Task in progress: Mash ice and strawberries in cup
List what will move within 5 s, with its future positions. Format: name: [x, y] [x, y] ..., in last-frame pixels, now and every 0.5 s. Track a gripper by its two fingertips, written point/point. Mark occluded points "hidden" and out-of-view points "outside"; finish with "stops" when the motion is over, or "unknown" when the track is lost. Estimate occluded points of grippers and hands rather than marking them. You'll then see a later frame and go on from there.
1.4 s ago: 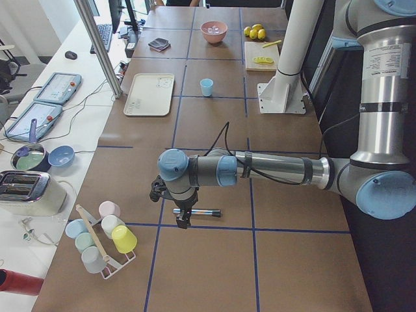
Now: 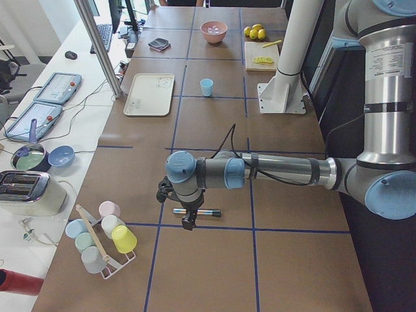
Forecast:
clear ice cube: [216, 30] [216, 30] [216, 30] [216, 30] [216, 30] [216, 30] [216, 30] [216, 30] [216, 29] [214, 37] [209, 52]
robot's right gripper: [209, 10]/[209, 6] [208, 11]/[209, 7] [208, 18]/[209, 13] [210, 25]/[214, 21] [212, 31]/[217, 27] [215, 34]/[220, 29] [216, 34]/[220, 30] [217, 34]/[219, 32] [218, 34]/[219, 32] [215, 31]/[217, 30] [205, 38]/[207, 37]

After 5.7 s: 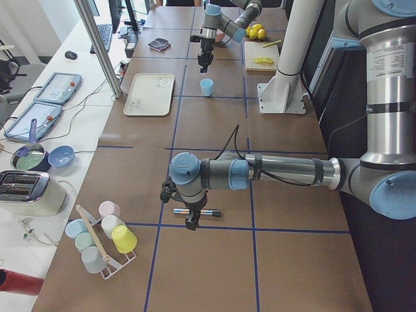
clear ice cube: [203, 72] [205, 76] [206, 79] hidden hidden hidden hidden hidden hidden hidden hidden
robot's right gripper: [202, 74]/[205, 74] [205, 82]/[208, 82] [205, 82]/[208, 82] [202, 78]/[209, 77] [201, 52]/[207, 50] [209, 30]/[210, 26] [213, 28]/[209, 23] [213, 30]/[209, 24] [214, 32]/[209, 27] [215, 34]/[210, 29] [215, 34]/[210, 30]

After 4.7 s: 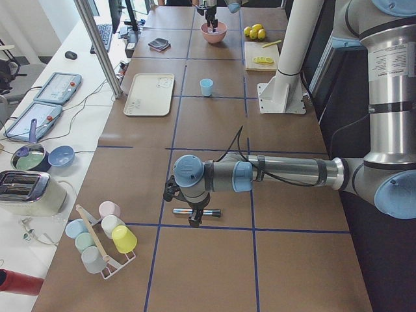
clear ice cube: [213, 31] [213, 31] [211, 32] [208, 35] [204, 39] [205, 53] [205, 66] [206, 80] hidden hidden hidden
robot's right gripper: [215, 34]/[210, 29] [214, 34]/[211, 31] [213, 33]/[211, 32] [209, 30]/[208, 29] [206, 42]/[206, 41] [206, 71]/[206, 70] [207, 82]/[208, 81] [207, 83]/[210, 80] [205, 76]/[209, 72] [204, 44]/[207, 41] [211, 28]/[211, 24]

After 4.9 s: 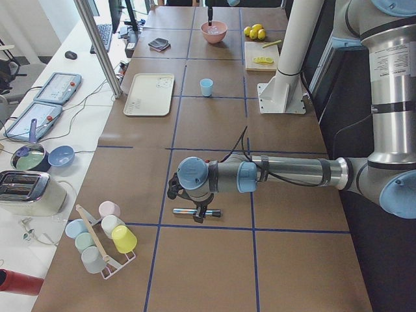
clear ice cube: [214, 30] [214, 30] [214, 30] [214, 30] [214, 29] [214, 28] [212, 32] [206, 46] [203, 61] [202, 78] [203, 80]
robot's right gripper: [211, 29]/[210, 25] [213, 27]/[211, 22] [214, 29]/[211, 23] [216, 32]/[213, 27] [217, 33]/[215, 28] [216, 32]/[216, 30] [211, 32]/[210, 31] [205, 46]/[206, 45] [203, 70]/[204, 69] [202, 82]/[204, 81] [203, 83]/[204, 82]

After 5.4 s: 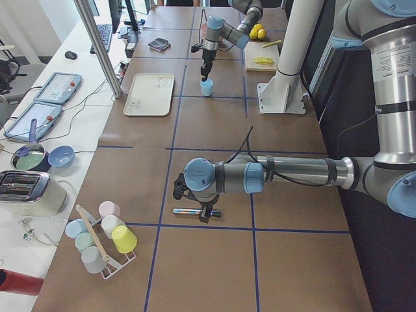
robot's left gripper: [208, 215]/[215, 193] [204, 214]/[212, 192] [202, 201]/[210, 181] [201, 180]/[205, 163] [204, 168]/[207, 153] [208, 168]/[211, 154] [209, 169]/[211, 155] [207, 169]/[210, 156] [207, 170]/[209, 157] [207, 169]/[209, 160] [205, 156]/[206, 152]
robot's right gripper: [204, 83]/[205, 82] [204, 75]/[208, 72] [202, 41]/[206, 38] [204, 24]/[206, 21] stops

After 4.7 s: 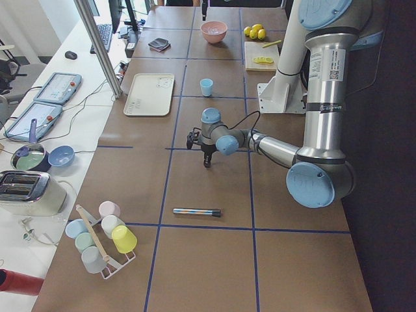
robot's left gripper: [207, 167]/[208, 162] [203, 144]/[203, 140] [209, 100]/[209, 95] [208, 83]/[208, 78] [207, 82]/[207, 77] [206, 86]/[206, 75] [205, 89]/[205, 75] [197, 116]/[198, 101] [182, 171]/[187, 154] [182, 202]/[185, 185] [183, 218]/[186, 202]

